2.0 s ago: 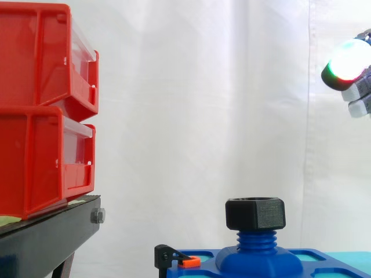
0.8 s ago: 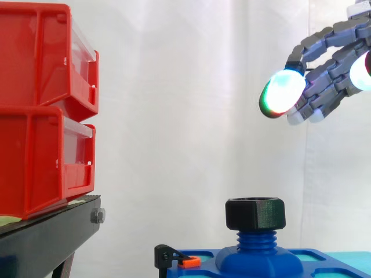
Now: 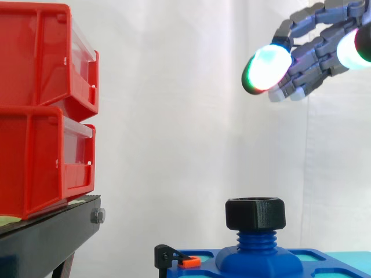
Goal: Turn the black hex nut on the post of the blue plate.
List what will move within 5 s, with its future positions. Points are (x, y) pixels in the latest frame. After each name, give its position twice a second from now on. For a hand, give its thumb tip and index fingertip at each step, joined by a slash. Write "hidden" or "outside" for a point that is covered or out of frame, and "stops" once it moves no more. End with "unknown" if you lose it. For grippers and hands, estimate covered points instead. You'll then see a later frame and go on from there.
five-fingered robot hand: (340, 53)/(256, 89) (316, 52)/(231, 87) (288, 99)/(206, 132) (274, 127)/(197, 161) (262, 137)/(192, 176) (265, 166)/(191, 186) (273, 188)/(193, 188) (275, 198)/(201, 192) (274, 198)/(201, 191) (272, 195)/(201, 190) (269, 185)/(201, 191)

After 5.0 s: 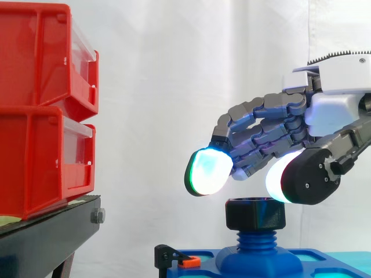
five-fingered robot hand: (269, 184)/(201, 191) (270, 188)/(201, 192) (268, 183)/(201, 193) (266, 178)/(201, 194) (262, 169)/(200, 192) (259, 165)/(199, 189) (255, 163)/(195, 186) (250, 178)/(192, 202) (241, 201)/(186, 224) (242, 202)/(187, 225) (247, 198)/(190, 222)

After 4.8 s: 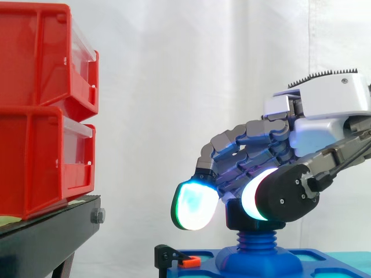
five-fingered robot hand: (245, 202)/(188, 225) (250, 191)/(193, 217) (251, 191)/(199, 220) (251, 190)/(204, 222) (249, 184)/(208, 219) (248, 177)/(212, 215) (249, 165)/(216, 207) (249, 156)/(218, 201) (249, 157)/(211, 200) (249, 159)/(204, 199) (265, 193)/(206, 207)

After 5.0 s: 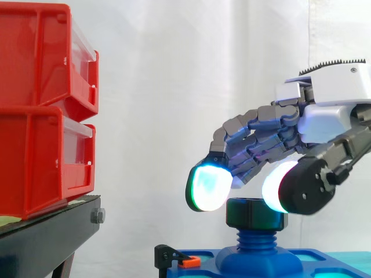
five-fingered robot hand: (265, 193)/(206, 207) (272, 203)/(206, 212) (271, 190)/(208, 208) (270, 176)/(210, 202) (272, 175)/(212, 201) (275, 178)/(213, 204) (283, 175)/(220, 203) (291, 171)/(228, 200) (295, 166)/(234, 197) (304, 170)/(238, 199) (313, 168)/(247, 198)

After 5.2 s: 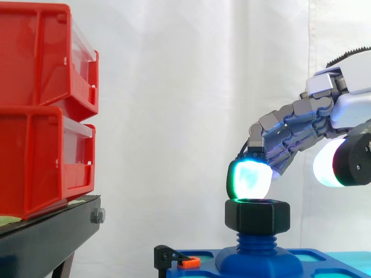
five-fingered robot hand: (317, 168)/(250, 197) (323, 167)/(251, 197) (337, 168)/(259, 200) (356, 160)/(278, 195) (357, 113)/(289, 159) (325, 66)/(259, 118) (299, 75)/(235, 125) (292, 101)/(228, 147) (297, 117)/(232, 165) (293, 107)/(216, 161) (274, 109)/(201, 159)

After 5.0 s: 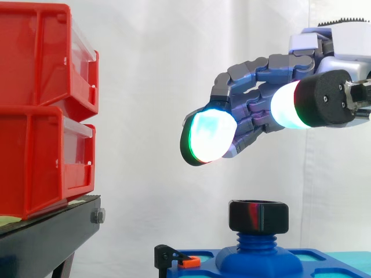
five-fingered robot hand: (274, 109)/(201, 159) (254, 147)/(188, 186) (255, 158)/(193, 195) (260, 173)/(201, 207) (261, 176)/(204, 209) (263, 180)/(207, 211) (260, 178)/(208, 209) (258, 171)/(206, 202) (261, 175)/(208, 206) (265, 178)/(209, 209) (270, 180)/(209, 210)

